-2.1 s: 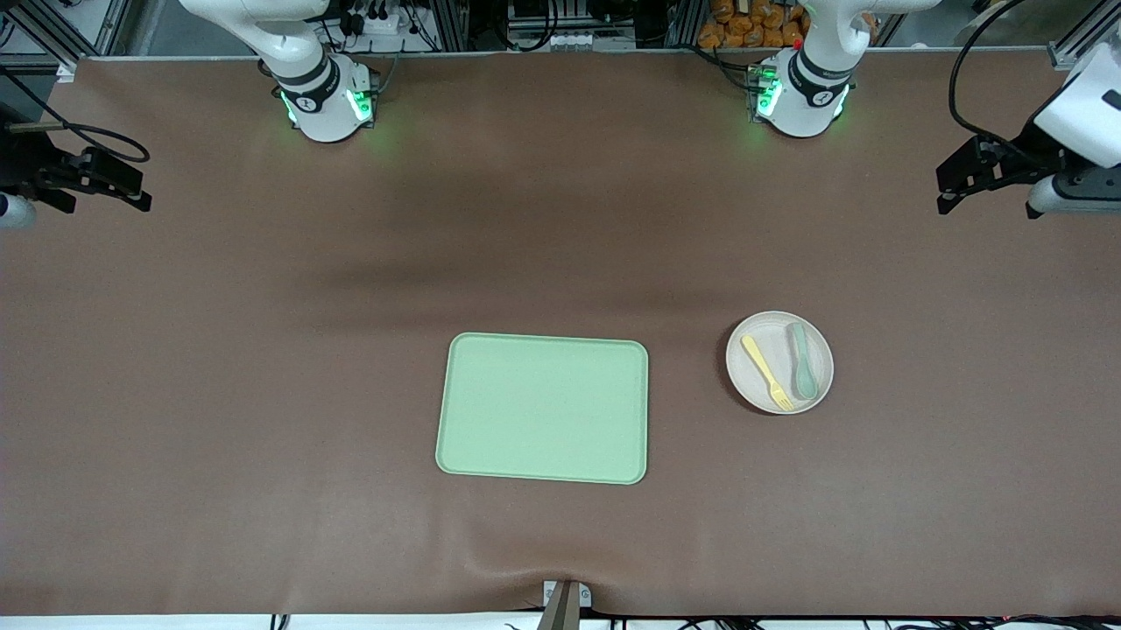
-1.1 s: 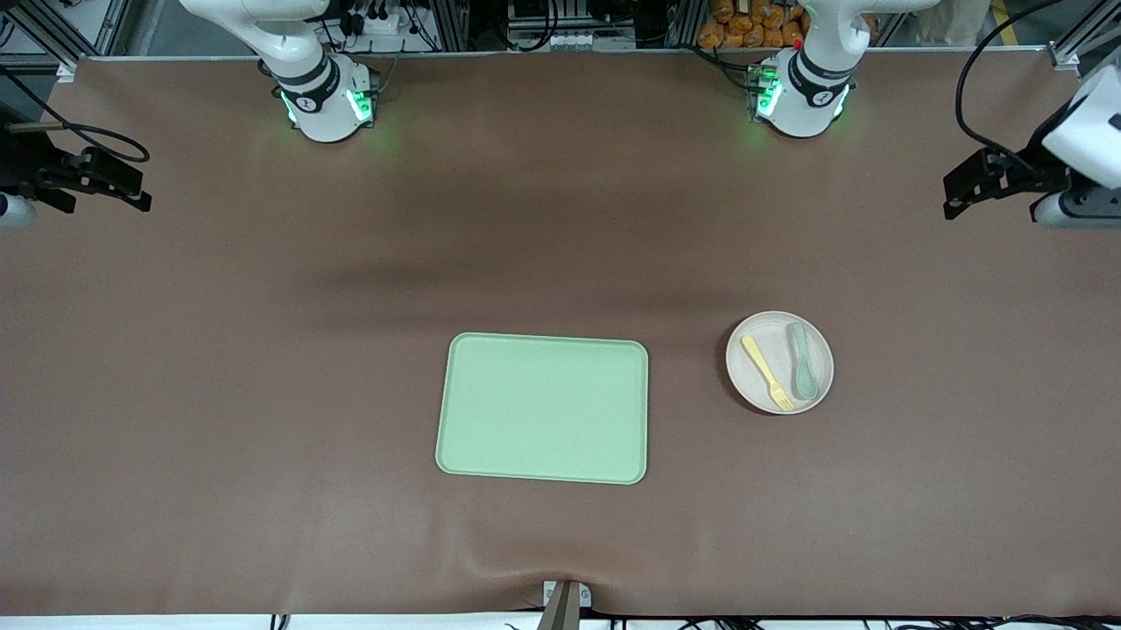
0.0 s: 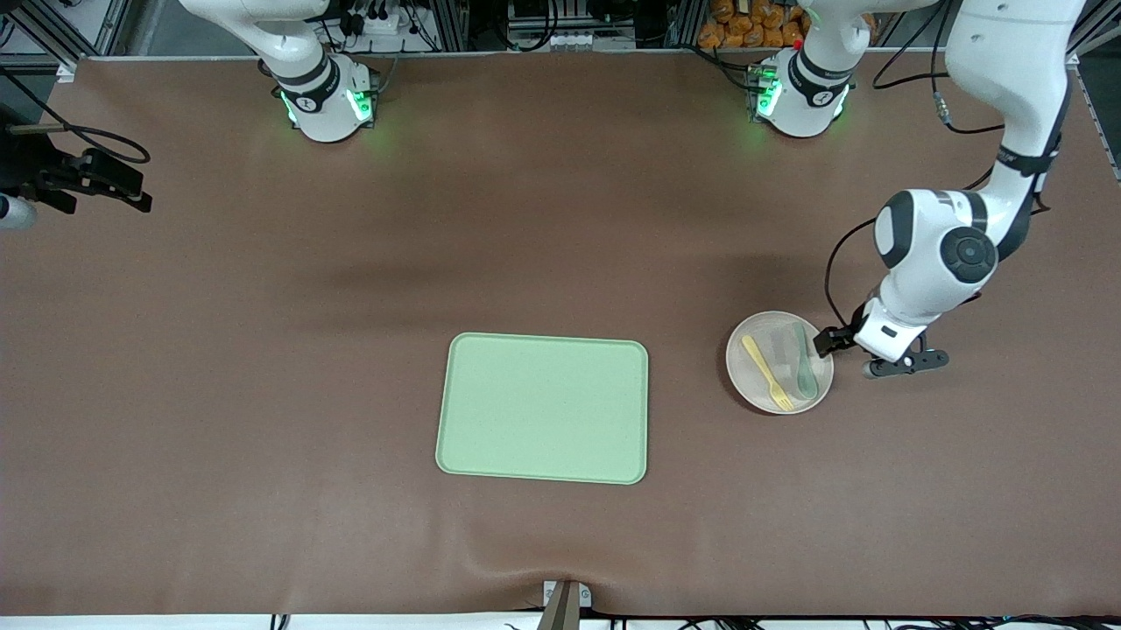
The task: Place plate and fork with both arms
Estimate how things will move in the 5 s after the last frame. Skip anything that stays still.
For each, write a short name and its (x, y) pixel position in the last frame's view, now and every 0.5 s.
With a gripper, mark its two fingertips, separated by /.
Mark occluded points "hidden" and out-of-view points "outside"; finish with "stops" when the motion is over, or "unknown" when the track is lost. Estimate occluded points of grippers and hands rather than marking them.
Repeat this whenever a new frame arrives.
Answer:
round beige plate: (779, 362) (779, 363) (772, 368) (706, 391) (611, 397) (556, 396) (551, 399) (569, 415) (590, 427) stops
yellow fork: (767, 373) (767, 373) (761, 379) (694, 402) (598, 409) (546, 406) (538, 410) (556, 424) (580, 437) stops
pale green spoon: (802, 362) (802, 363) (796, 368) (734, 388) (642, 393) (584, 390) (577, 396) (595, 410) (618, 423) stops
robot's left gripper: (822, 354)/(864, 347) (817, 353)/(841, 348) (820, 356)/(823, 355) (768, 379)/(770, 378) (654, 374)/(656, 374) (604, 376)/(606, 375) (596, 381)/(598, 381) (615, 397)/(617, 397) (636, 411)/(643, 408) (646, 415)/(686, 399) (742, 341)/(798, 316)
robot's right gripper: (76, 206)/(146, 205) (77, 206)/(147, 205) (77, 206)/(147, 205) (77, 206)/(147, 205) (77, 207)/(147, 205) (118, 245)/(182, 242) (201, 281)/(260, 272) (282, 316)/(334, 304) (393, 362)/(443, 341) (496, 401)/(542, 374) (544, 420)/(583, 389)

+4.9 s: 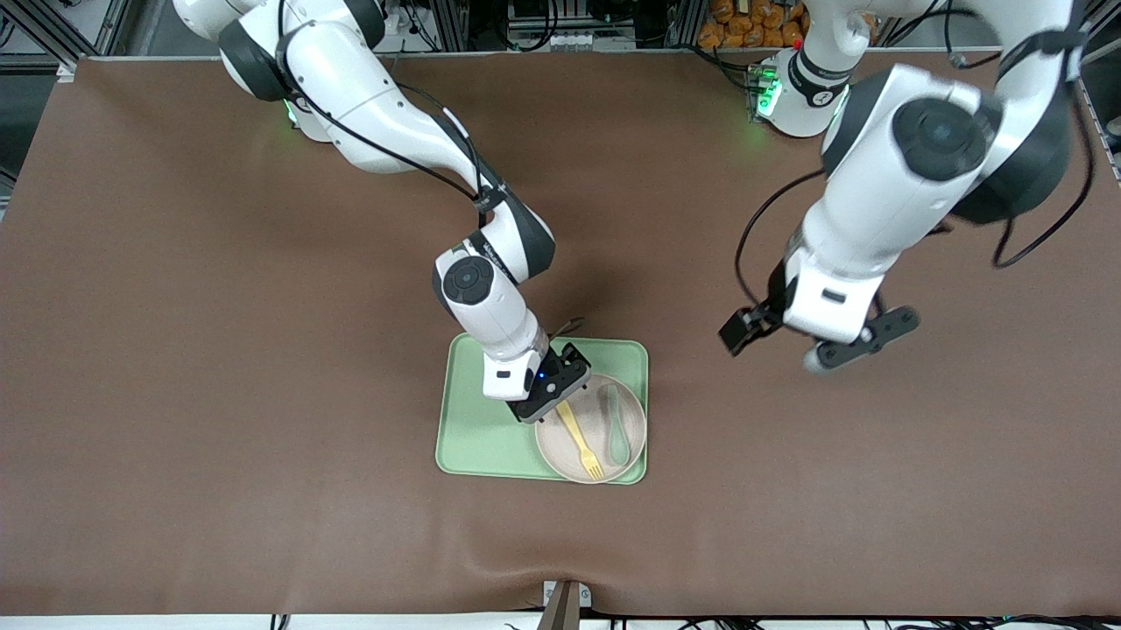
yellow fork: (580, 437) (580, 437) (580, 437) (580, 437) (580, 438) (584, 439) (585, 438) (581, 431) (534, 420) (482, 411) (474, 409)
robot's left gripper: (732, 350)/(787, 326) (854, 287)/(921, 270) (942, 259)/(1016, 256) (924, 236)/(1001, 240) (924, 226)/(1002, 231) stops
robot's right gripper: (543, 418)/(582, 387) (553, 426)/(591, 397) (554, 429)/(591, 400) (553, 432)/(591, 403) (553, 435)/(590, 406) (568, 433)/(582, 421) (570, 430)/(579, 423) (568, 418)/(577, 412) (511, 410)/(522, 407) (476, 392)/(486, 392) (454, 396)/(480, 397)

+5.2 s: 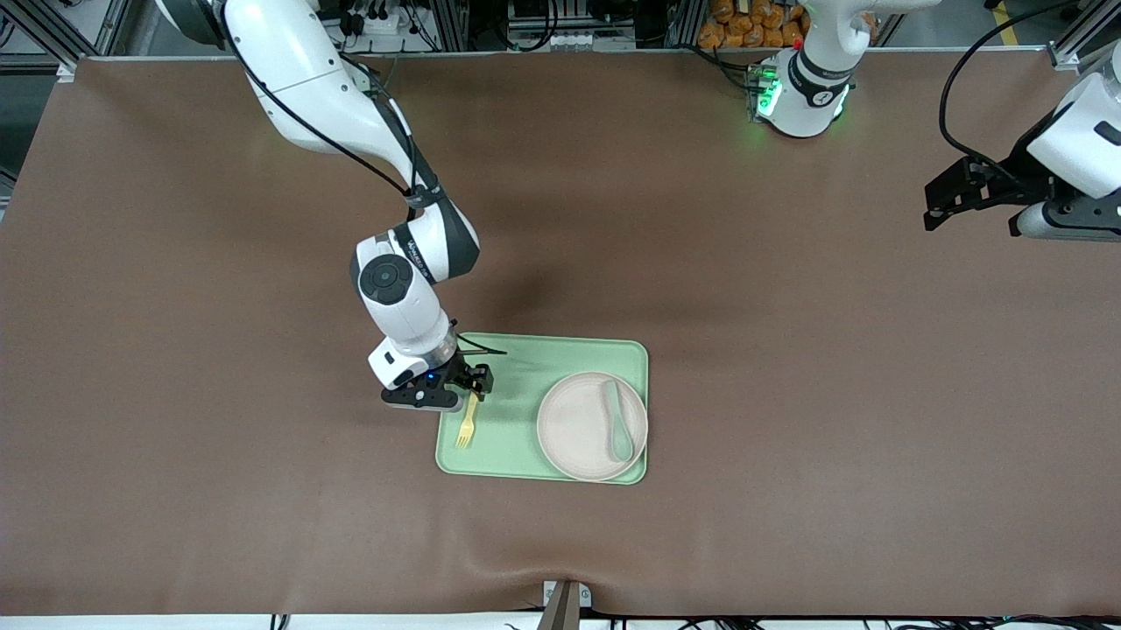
robot's right gripper: (442, 395)/(480, 398) (373, 387)/(423, 391) (251, 331)/(308, 333) (79, 265)/(145, 259) (58, 210)/(126, 207) (58, 207)/(128, 205) stops

